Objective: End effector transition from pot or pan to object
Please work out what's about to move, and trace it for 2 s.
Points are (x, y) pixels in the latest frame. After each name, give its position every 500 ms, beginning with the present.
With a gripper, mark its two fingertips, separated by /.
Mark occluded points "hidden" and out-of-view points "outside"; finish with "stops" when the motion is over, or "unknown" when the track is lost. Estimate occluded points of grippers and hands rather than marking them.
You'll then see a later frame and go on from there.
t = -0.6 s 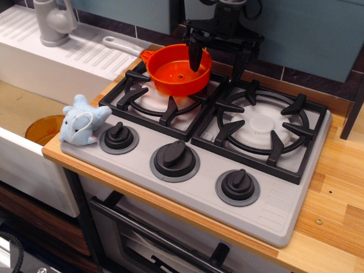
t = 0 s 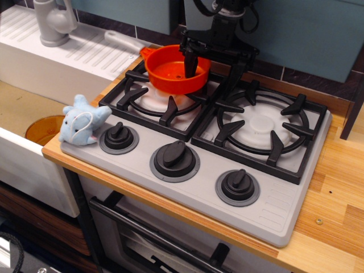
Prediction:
orange pot with grey handle: (170, 65) (173, 64) (180, 68) (183, 69) (183, 69)
black robot gripper: (189, 78)/(229, 90) (189, 76)/(230, 90) (186, 51)/(234, 65) (157, 62)/(206, 77) (122, 89)/(169, 106)

